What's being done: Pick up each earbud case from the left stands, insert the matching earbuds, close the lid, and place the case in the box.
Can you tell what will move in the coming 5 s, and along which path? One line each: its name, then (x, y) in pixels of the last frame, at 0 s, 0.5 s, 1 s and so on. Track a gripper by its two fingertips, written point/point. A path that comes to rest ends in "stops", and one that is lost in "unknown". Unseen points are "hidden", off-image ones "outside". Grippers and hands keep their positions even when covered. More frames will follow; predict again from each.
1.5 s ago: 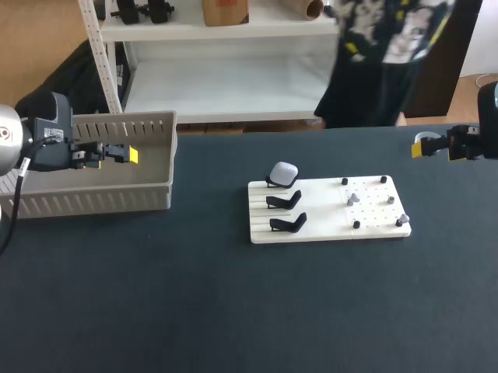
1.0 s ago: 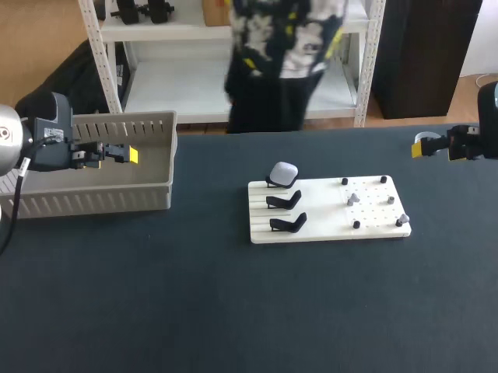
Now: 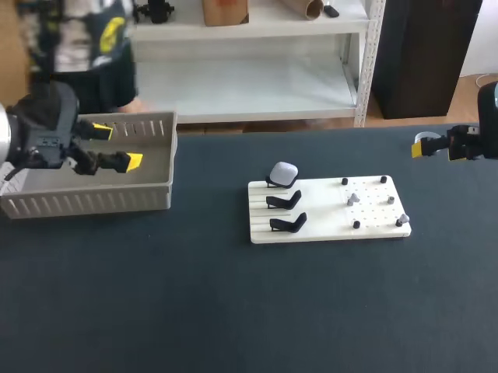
lavender earbud case: (284, 174) (284, 174) (284, 174) (284, 174) (284, 174) (284, 174) (284, 174) (284, 174) (284, 174) (285, 173) (290, 163)
robot's left gripper: (110, 135)/(138, 158) (161, 120)/(172, 155) (215, 133)/(221, 163) (244, 142)/(249, 170) (257, 147)/(262, 174) (263, 158)/(270, 184) (267, 166)/(271, 181) (274, 172)/(277, 183) (280, 174)/(283, 183) (282, 176)/(283, 182) (275, 162)/(277, 169)

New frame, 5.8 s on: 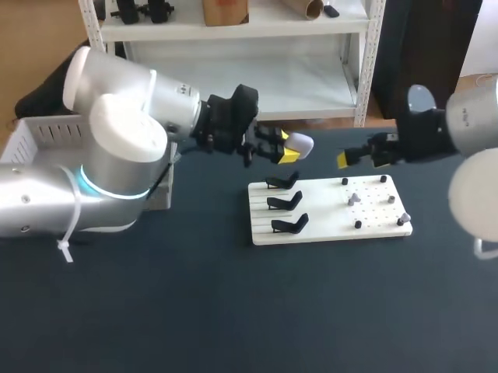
lavender earbud case: (298, 145) (307, 149) (310, 152) (302, 149) (290, 142) (277, 134) stops
robot's left gripper: (295, 147)/(296, 155) (304, 148)/(306, 157) (308, 154)/(308, 163) (298, 155)/(299, 163) (282, 140)/(283, 148) (275, 140)/(276, 147) stops
robot's right gripper: (343, 164)/(376, 163) (322, 164)/(353, 164) (321, 157)/(352, 157) (336, 160)/(367, 157) (367, 189)/(402, 180) (381, 204)/(421, 192) (381, 223)/(421, 205) (408, 229)/(431, 214) (406, 234)/(423, 221) (399, 229)/(416, 217) (399, 228)/(415, 218)

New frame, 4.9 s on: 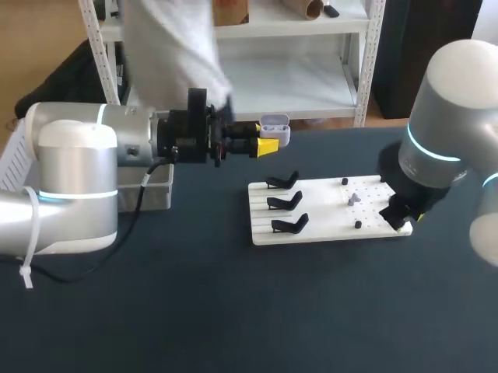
lavender earbud: hidden hidden hidden hidden hidden hidden (374, 156) (357, 139) (340, 134) (316, 127) (298, 128)
robot's right gripper: (398, 227)/(414, 217) (399, 227)/(415, 218) (400, 223)/(415, 216) (402, 225)/(413, 219) (406, 220)/(413, 217) (400, 199)/(407, 195) (370, 157)/(377, 153) (349, 140)/(356, 134) (325, 135)/(335, 132) (314, 130)/(324, 129) (297, 131)/(307, 132)

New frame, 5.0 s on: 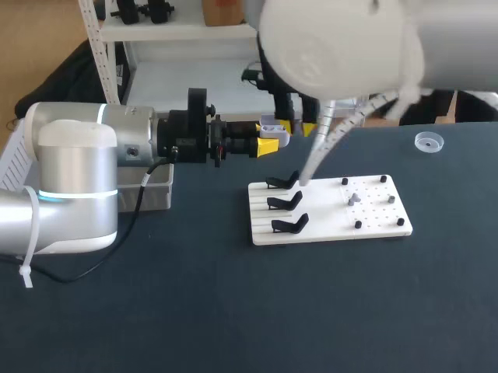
lavender earbud: (298, 128) (289, 123) (280, 118) (278, 119) (277, 115) (276, 118) (276, 120) (277, 122) (278, 124) stops
robot's right gripper: (297, 131)/(307, 132) (278, 108)/(286, 113) (278, 116)/(287, 120) (282, 127)/(291, 130) (277, 114)/(286, 116) (276, 118)/(284, 120) (278, 120)/(286, 123) (277, 121)/(285, 123) (278, 123)/(286, 126) (278, 129)/(285, 131) (275, 124)/(285, 127)

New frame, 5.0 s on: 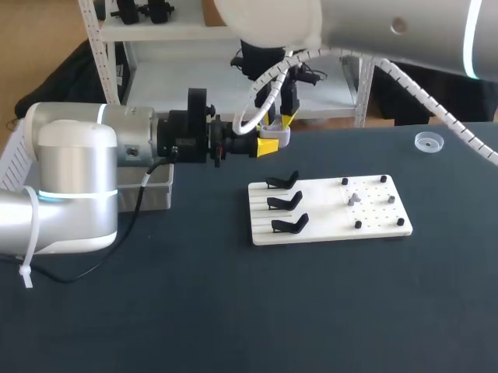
robot's right gripper: (275, 124)/(285, 127) (279, 117)/(305, 125) (300, 138)/(355, 155) (312, 161)/(366, 178) (339, 180)/(387, 192) (339, 199)/(381, 213) (343, 194)/(367, 202) (350, 196)/(368, 202) (350, 202)/(368, 208) (350, 202)/(364, 206) (350, 204)/(360, 207)

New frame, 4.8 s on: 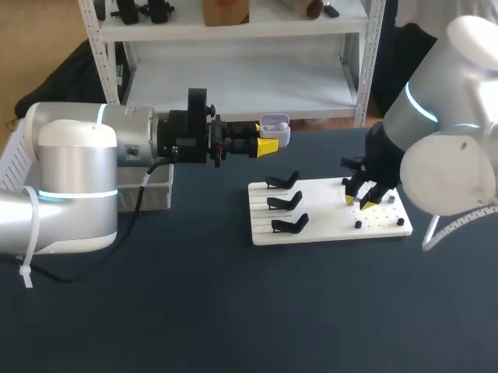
lavender earbud: (355, 199) (355, 199) (355, 195) (349, 167) (316, 123) (276, 120) (272, 121) (272, 125) (271, 128) stops
robot's right gripper: (350, 203)/(361, 207) (352, 204)/(359, 206) (351, 198)/(358, 200) (346, 174)/(355, 175) (309, 122)/(318, 123) (271, 122)/(280, 121) (268, 120)/(276, 120) (269, 125)/(277, 124) (268, 128)/(276, 128) stops

